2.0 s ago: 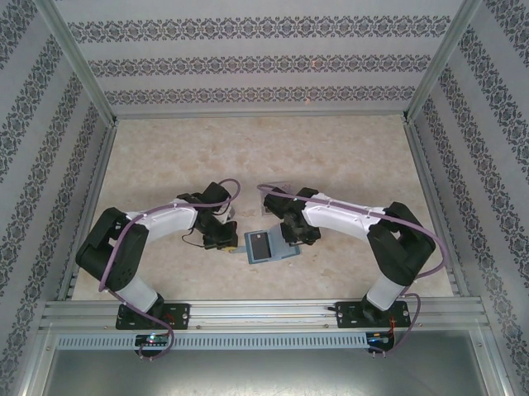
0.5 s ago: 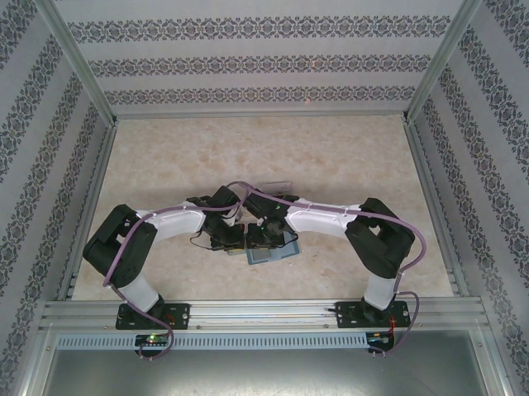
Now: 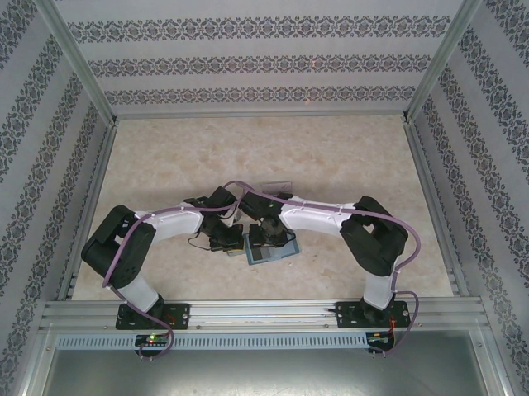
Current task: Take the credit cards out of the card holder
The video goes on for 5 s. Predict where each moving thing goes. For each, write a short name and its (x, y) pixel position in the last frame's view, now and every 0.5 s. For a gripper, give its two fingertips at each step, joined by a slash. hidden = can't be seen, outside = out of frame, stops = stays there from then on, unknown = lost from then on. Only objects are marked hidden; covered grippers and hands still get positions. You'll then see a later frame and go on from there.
robot's right gripper: (257, 246)/(270, 245) (264, 245)/(279, 242) (272, 244)/(285, 241) (283, 242)/(294, 238) (284, 241)/(285, 240) (274, 243)/(274, 243) (263, 243)/(264, 242) (266, 243)/(267, 243) (275, 244)/(277, 244) stops

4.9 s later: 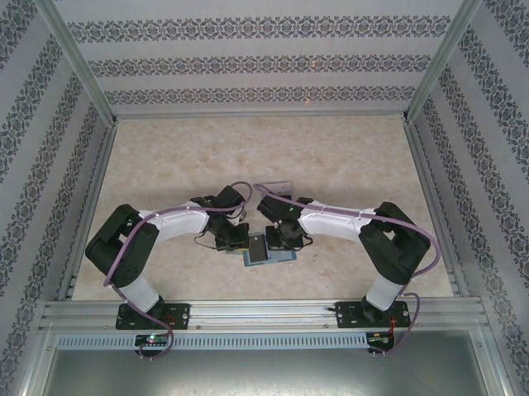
robot's right gripper: (276, 247)/(278, 247) (266, 242)/(271, 242) (258, 240)/(262, 241) (258, 242)/(263, 242) (260, 243)/(268, 243) (263, 244)/(269, 244) (261, 244)/(264, 244) (259, 244)/(266, 244) (262, 243)/(269, 244) stops

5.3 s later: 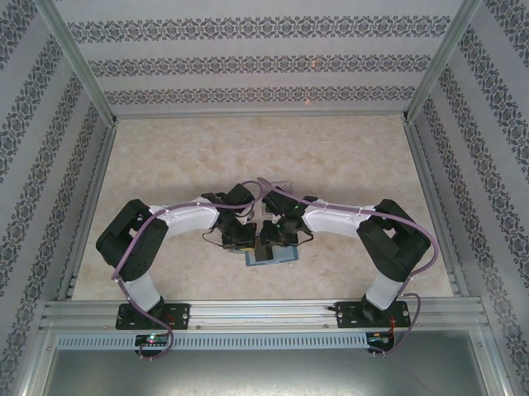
robot's right gripper: (265, 243)/(271, 244) (267, 243)/(272, 244) (266, 244)/(271, 246) (266, 244)/(273, 245) (266, 244)/(273, 245) (266, 243)/(274, 245) (267, 244)/(274, 245) (269, 244)/(273, 245) (269, 243)/(271, 244) (265, 243)/(268, 244) (275, 241)/(277, 242)

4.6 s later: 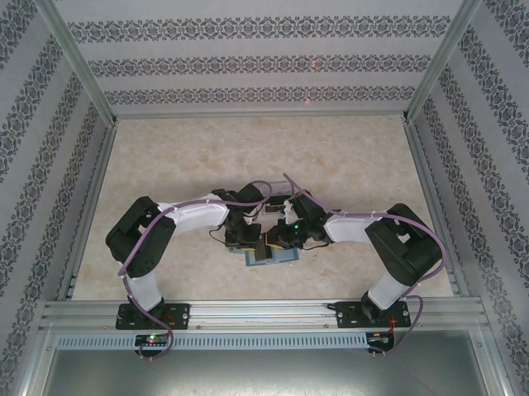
black credit card: (263, 247) (274, 245) (279, 245) (285, 224) (283, 207) (281, 200) (280, 199) (279, 201) stops
robot's left gripper: (251, 251)/(251, 251) (251, 250)/(251, 250) (248, 247)/(248, 247) (242, 242)/(244, 242) (232, 242)/(235, 242) (229, 245)/(232, 245) (227, 246)/(231, 246) (227, 246)/(231, 246) (227, 247)/(231, 247) (236, 242)/(239, 242) (239, 239)/(241, 239)
robot's right gripper: (266, 243)/(268, 244) (278, 241)/(280, 241) (282, 239)/(283, 240) (287, 220)/(287, 219) (288, 205)/(288, 204) (283, 195)/(283, 195) (280, 195)/(280, 194) (279, 200)/(279, 200) (279, 201)/(278, 198) (276, 187)/(277, 185) (280, 193)/(280, 192)

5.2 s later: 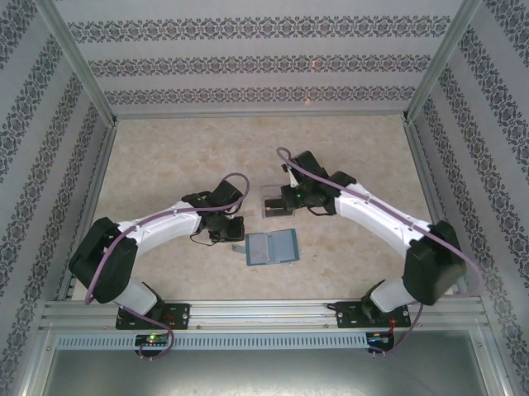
robot's left gripper: (238, 238)/(240, 238) (239, 237)/(241, 236) (242, 235)/(243, 235) (246, 242)/(247, 242) (238, 252)/(238, 252) stops
robot's right gripper: (287, 197)/(287, 197) (305, 199)/(306, 199) (298, 219)/(299, 219) (272, 237)/(272, 237) (258, 241)/(258, 241) (251, 247)/(252, 247) (251, 247)/(256, 248) (254, 248)/(265, 249) (266, 248)/(280, 246) (278, 244)/(282, 243) (284, 241)/(284, 241)

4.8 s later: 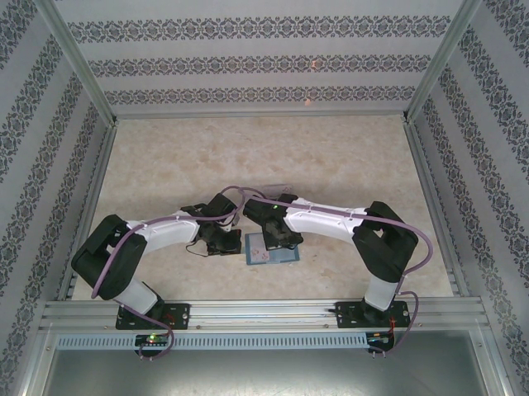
robot's left gripper: (238, 253)/(238, 253) (239, 255)/(239, 255) (245, 246)/(245, 246) (251, 249)/(251, 249) stops
robot's right gripper: (283, 243)/(284, 243) (286, 243)/(292, 242) (290, 246)/(299, 244) (288, 243)/(295, 242) (286, 241)/(292, 240) (271, 241)/(272, 241) (268, 244)/(270, 245) (267, 245)/(269, 245) (267, 244)/(269, 244) (265, 245)/(269, 246) (265, 243)/(273, 244)

